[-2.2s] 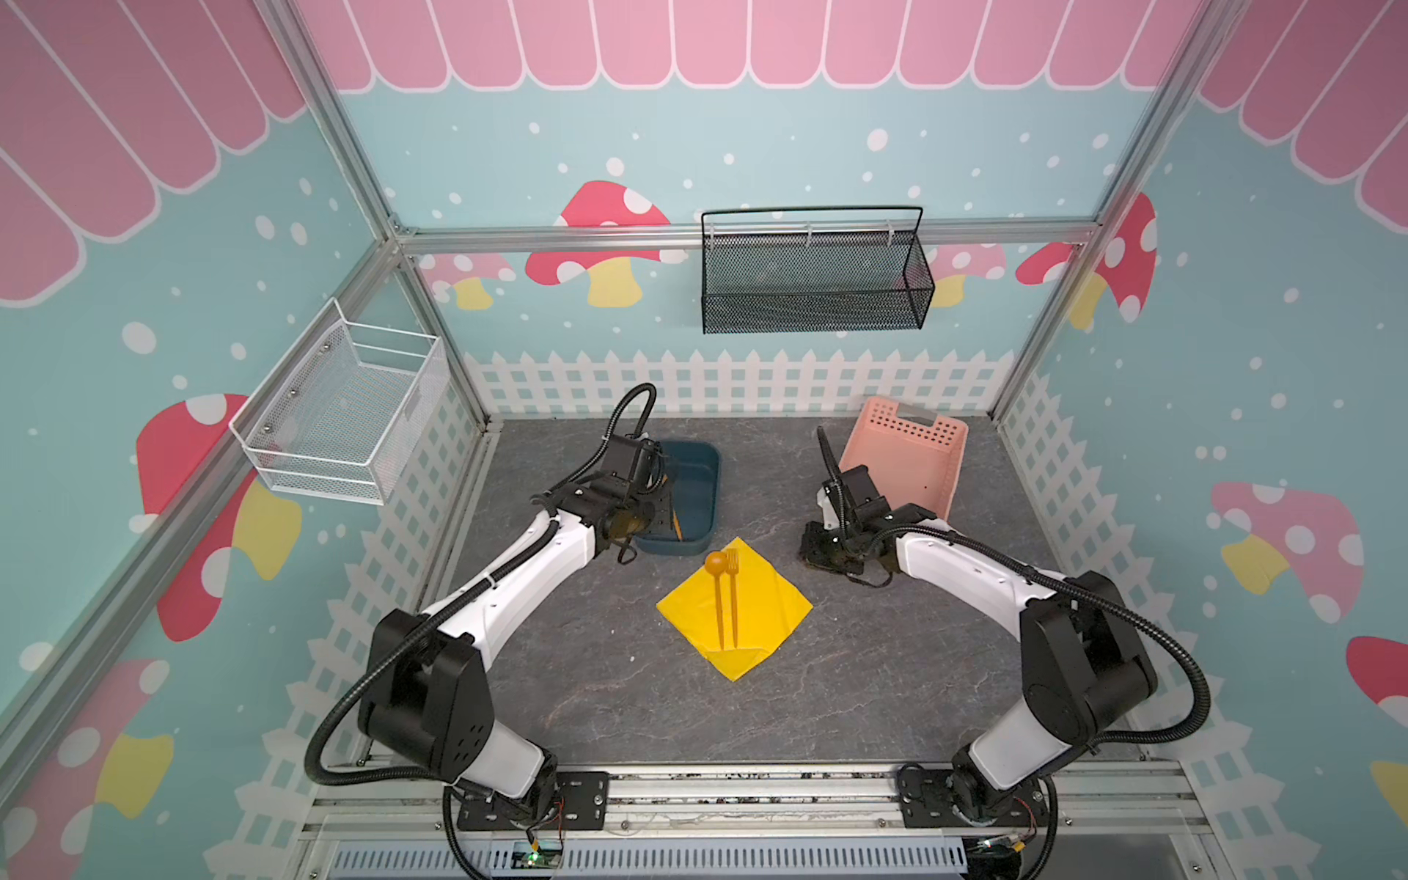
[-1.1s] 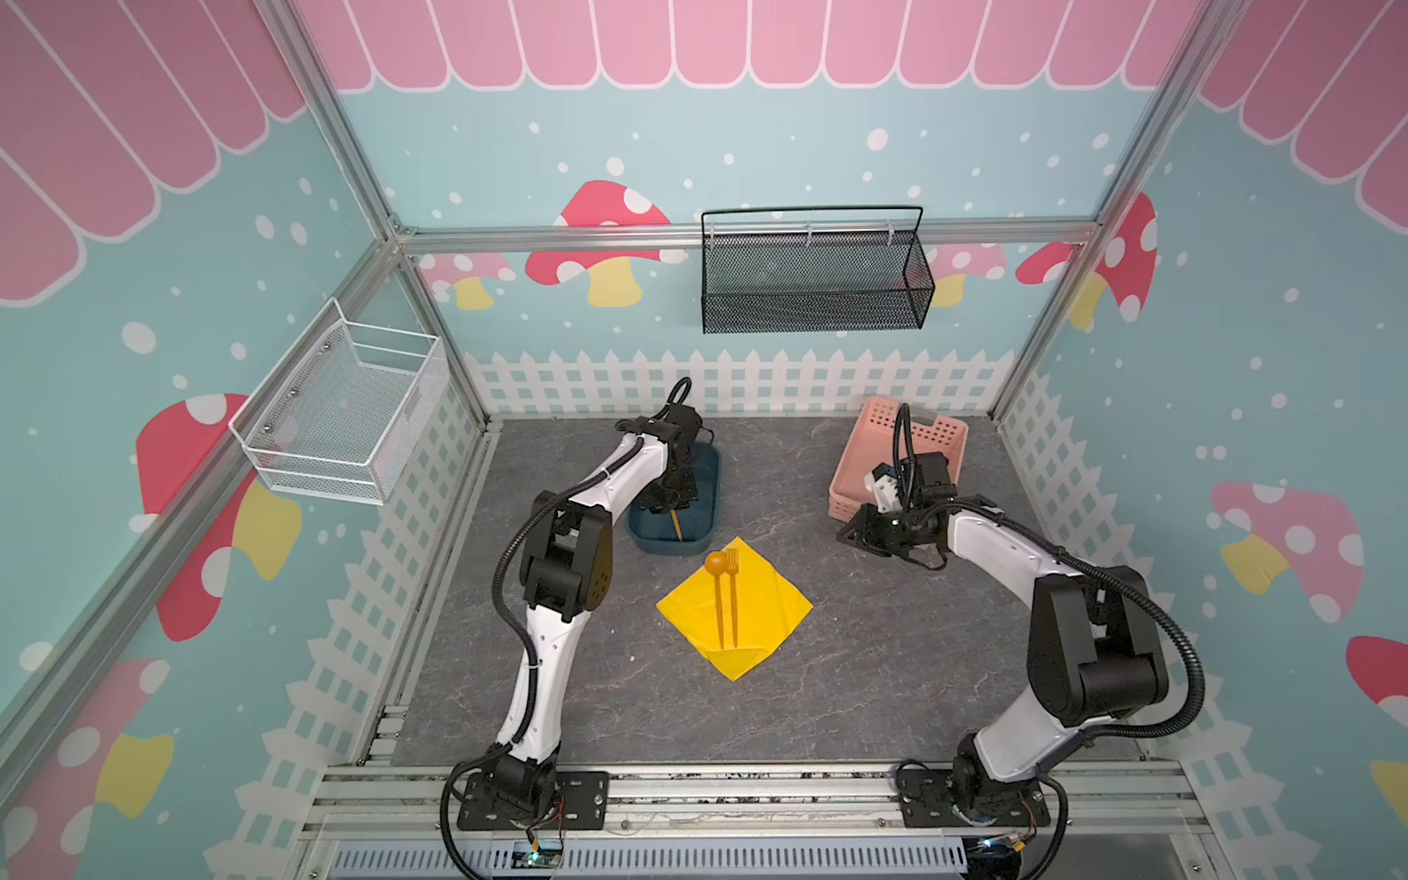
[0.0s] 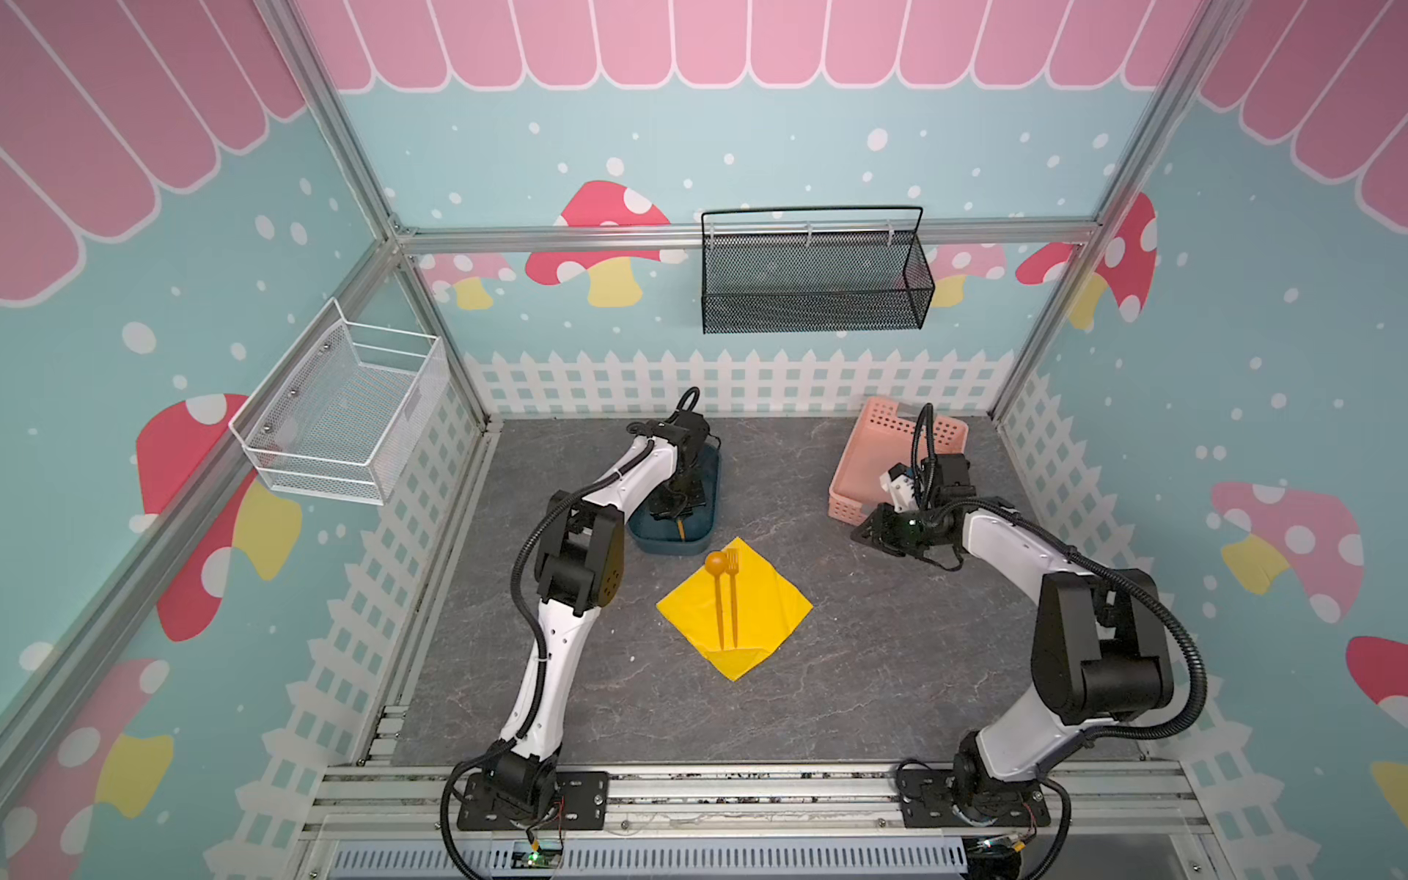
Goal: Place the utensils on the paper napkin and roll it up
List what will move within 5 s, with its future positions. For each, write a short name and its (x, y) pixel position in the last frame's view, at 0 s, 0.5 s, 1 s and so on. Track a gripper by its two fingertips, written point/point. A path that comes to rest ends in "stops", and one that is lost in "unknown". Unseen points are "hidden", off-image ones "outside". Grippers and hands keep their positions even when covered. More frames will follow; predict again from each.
orange plastic knife: (675, 510) (677, 499) (683, 495) (705, 516) (711, 518) (715, 513) (716, 511) (717, 509) (717, 508) (718, 506) (721, 485)
robot's left gripper: (677, 519)/(679, 518) (677, 509)/(678, 509) (677, 494)/(678, 494) (706, 527)/(707, 527) (709, 538)/(709, 538) (710, 538)/(710, 538) (712, 536)/(712, 536) (708, 537)/(716, 537) (708, 542)/(716, 542) (709, 546)/(716, 546) (710, 535)/(713, 535)
robot's right gripper: (853, 535)/(860, 538) (852, 531)/(859, 534) (839, 518)/(845, 521) (767, 519)/(772, 523) (721, 513)/(726, 519) (712, 512)/(716, 518) (711, 511)/(713, 515) (711, 513)/(712, 514) (711, 513)/(712, 514) (711, 513)/(712, 514) (724, 493)/(728, 497)

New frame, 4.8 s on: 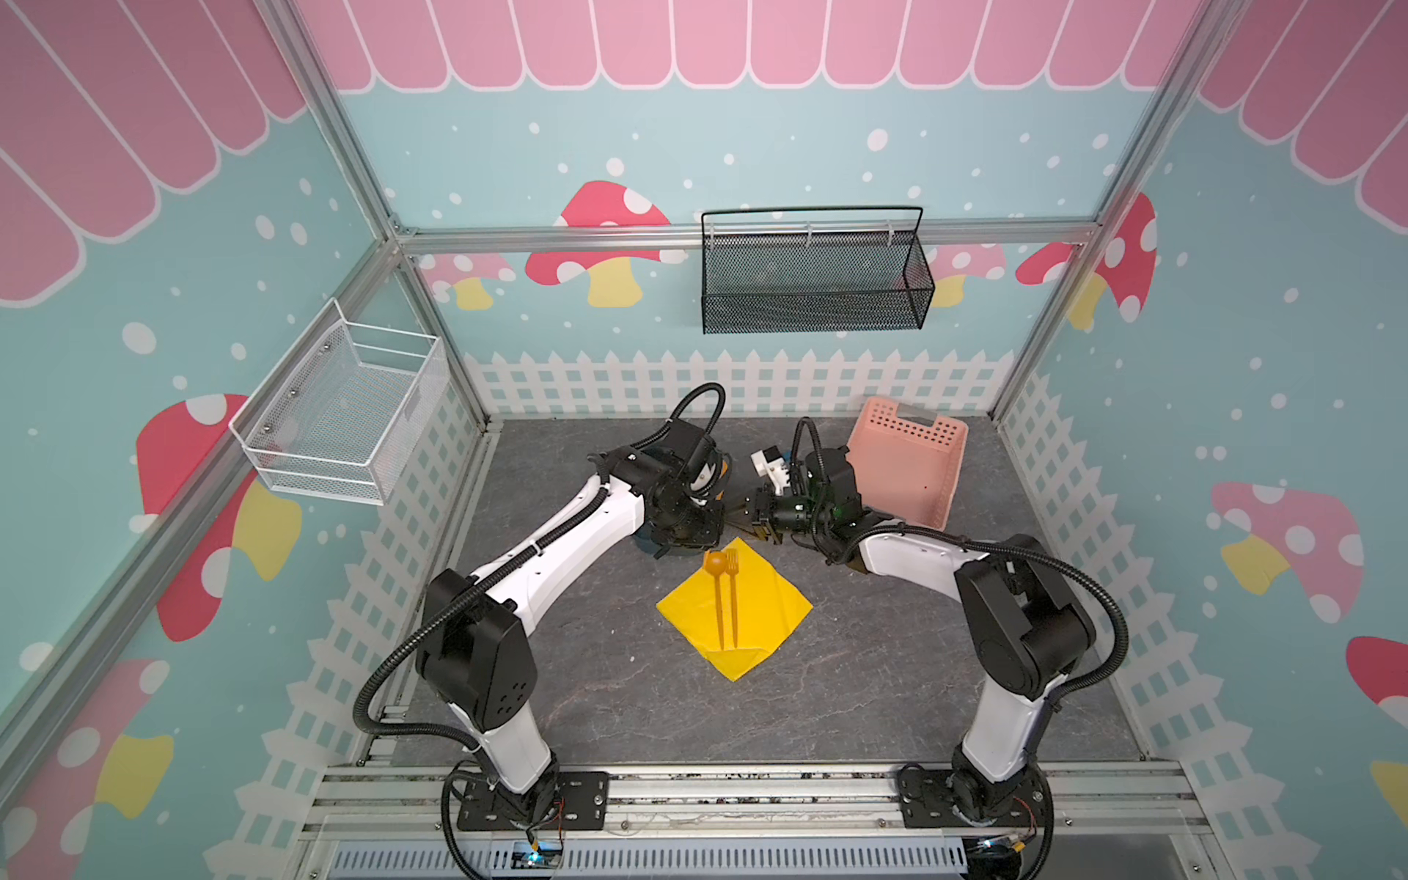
orange plastic knife: (719, 502) (723, 461) (738, 444) (756, 461) (768, 476) (769, 480) (768, 480) (770, 480) (770, 478) (766, 472) (756, 490)
robot's left gripper: (710, 543)/(713, 543) (719, 499)/(722, 499) (743, 481)/(745, 482) (761, 501)/(762, 503) (772, 518)/(773, 520) (773, 522)/(773, 525) (772, 523)/(773, 526) (773, 524)/(774, 527) (772, 524)/(773, 527) (754, 508)/(764, 535) (705, 492)/(722, 515)
robot's right gripper: (713, 510)/(716, 515) (760, 468)/(765, 469) (786, 461)/(791, 442) (786, 490)/(784, 463) (772, 512)/(766, 485) (765, 507)/(761, 491) (764, 508)/(761, 495) (763, 508)/(761, 498) (762, 505)/(761, 500) (764, 501)/(763, 496) (744, 483)/(746, 481)

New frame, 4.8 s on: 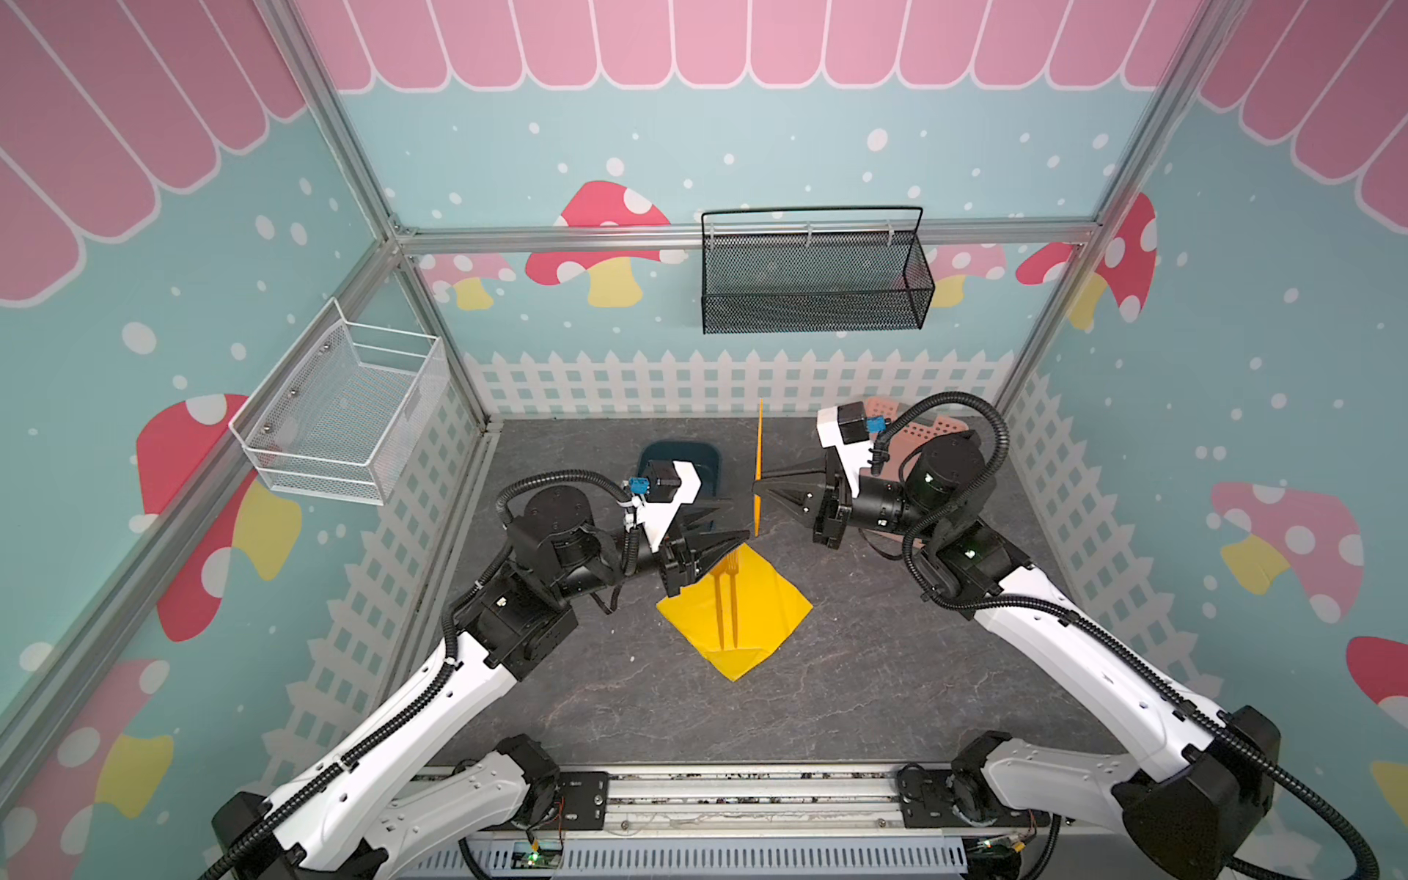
orange plastic knife: (759, 469) (751, 522) (747, 562) (749, 582) (749, 599) stops
robot's left gripper: (735, 506)/(748, 533) (668, 486)/(688, 503) (652, 501)/(674, 513) (640, 506)/(664, 516) stops
robot's right gripper: (754, 483)/(755, 480) (738, 516)/(741, 515) (745, 571)/(748, 572) (746, 596)/(749, 596) stops

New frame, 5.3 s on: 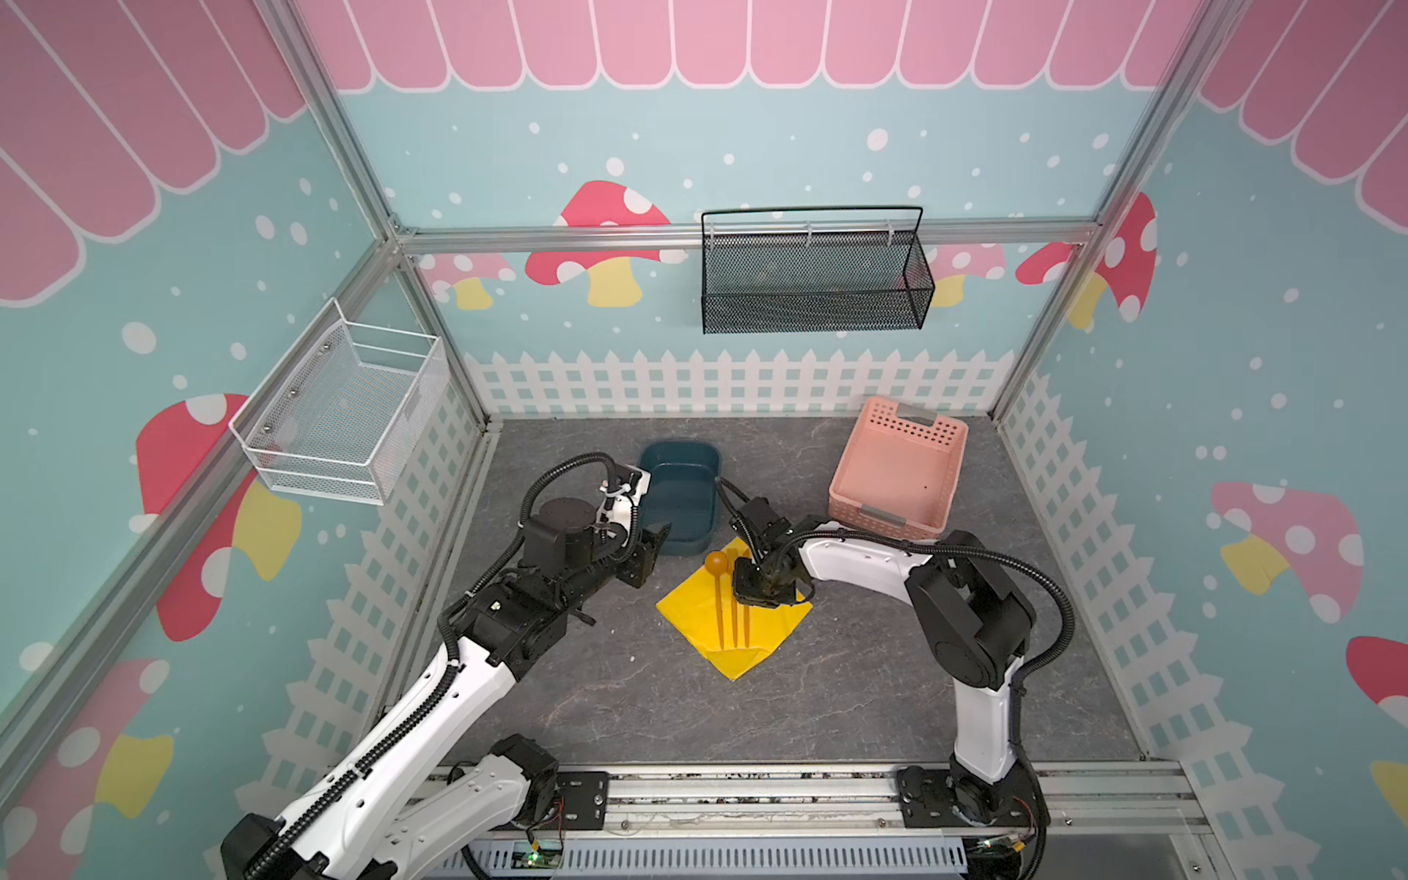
robot's left gripper: (642, 513)/(668, 526) (634, 511)/(659, 522) (620, 513)/(644, 520) (617, 513)/(641, 520) (616, 510)/(641, 517) (619, 510)/(643, 518) (628, 513)/(652, 521) (662, 540)/(682, 546) (684, 581)/(700, 586) (703, 622)/(715, 626) (715, 643)/(723, 646)
robot's right gripper: (741, 598)/(750, 600) (742, 578)/(754, 579) (737, 585)/(775, 569) (747, 623)/(771, 581) (735, 687)/(739, 630) (736, 682)/(738, 627) (735, 672)/(738, 620) (737, 658)/(742, 608) (737, 645)/(745, 597) (739, 634)/(749, 587) (740, 633)/(751, 587)

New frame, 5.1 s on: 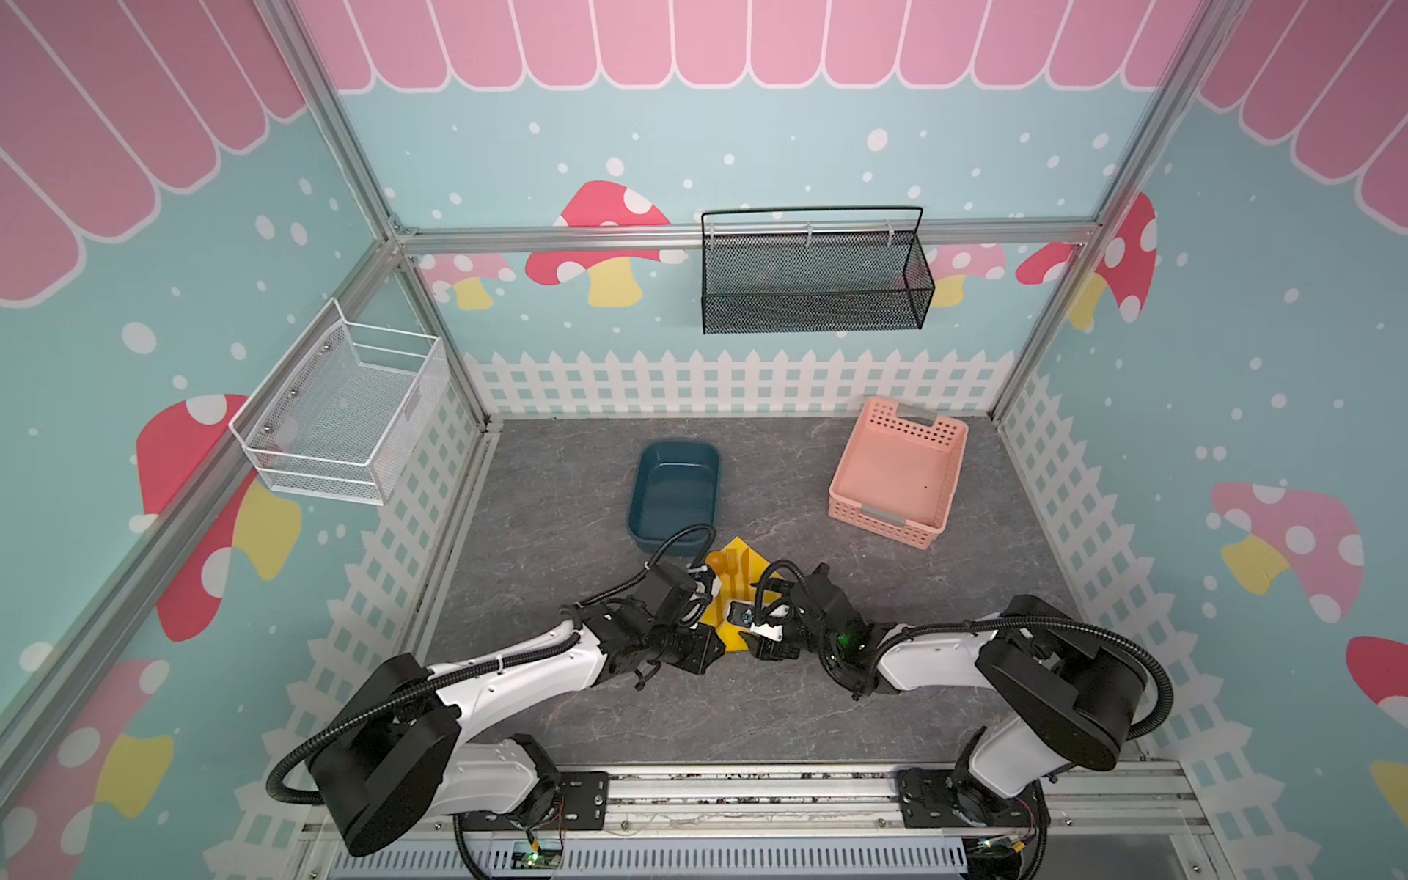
robot's left gripper: (715, 647)/(723, 650) (718, 648)/(723, 649) (715, 647)/(717, 647) (714, 645)/(715, 646) (713, 644)/(714, 644) (714, 644)/(715, 644) (714, 644)/(715, 644) (714, 645)/(715, 645) (718, 645)/(719, 645) (735, 625)/(736, 625) (741, 637)/(741, 637)
robot's right gripper: (741, 631)/(752, 586) (742, 630)/(753, 587) (742, 630)/(754, 588) (740, 615)/(758, 587) (737, 629)/(738, 629) (745, 633)/(746, 633) (752, 635)/(752, 635) (754, 638)/(756, 637) stops

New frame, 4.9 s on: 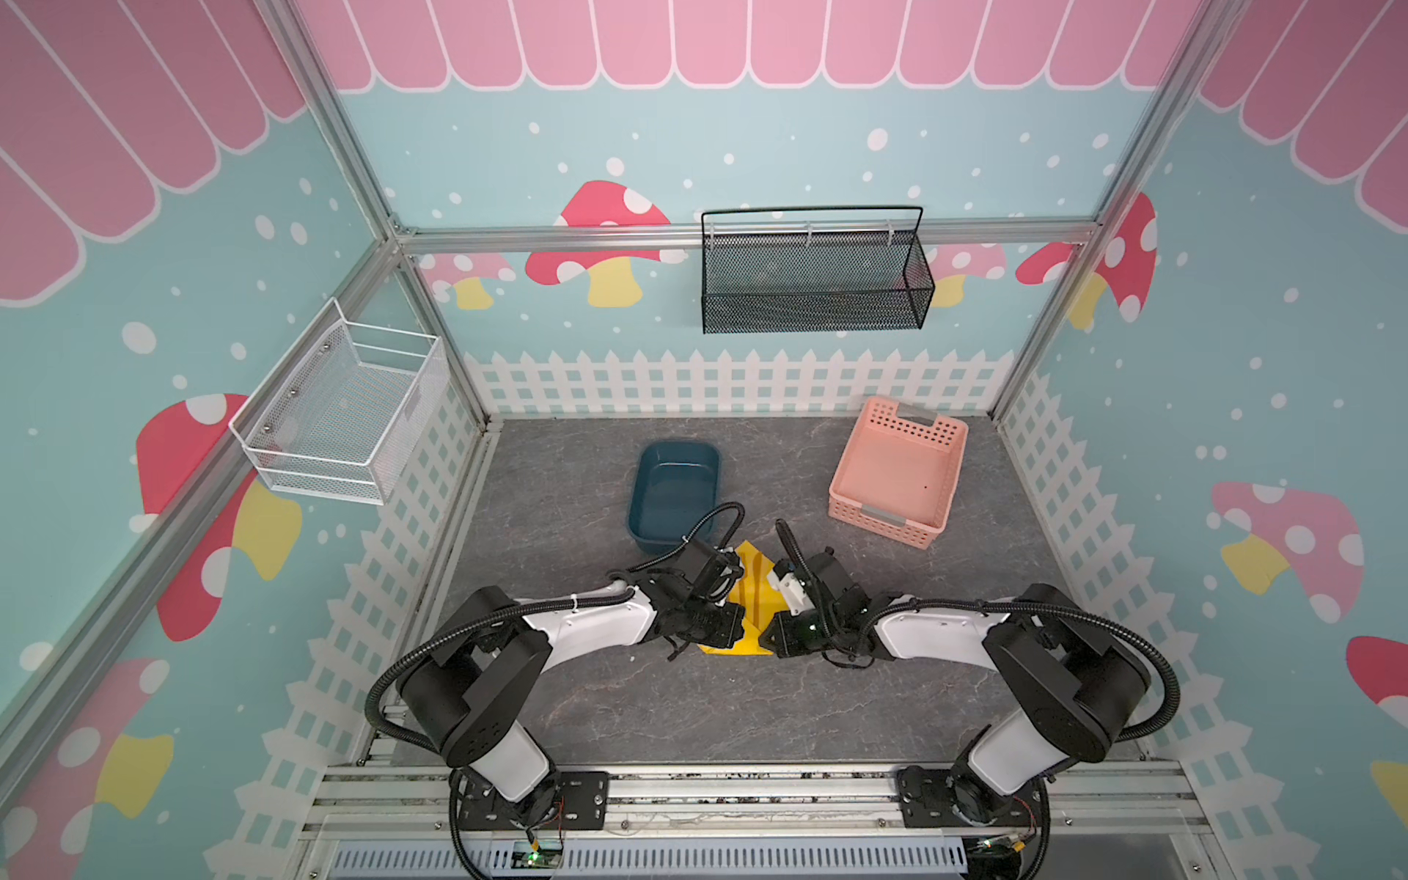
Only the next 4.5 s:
robot's right gripper: (760, 641)/(763, 641) (765, 609)/(773, 610) (758, 585)/(770, 589) (755, 582)/(763, 586) (753, 586)/(761, 590) (752, 584)/(758, 587) (752, 584)/(756, 587) (752, 586)/(755, 588) (756, 578)/(760, 580) (764, 632)/(770, 634)

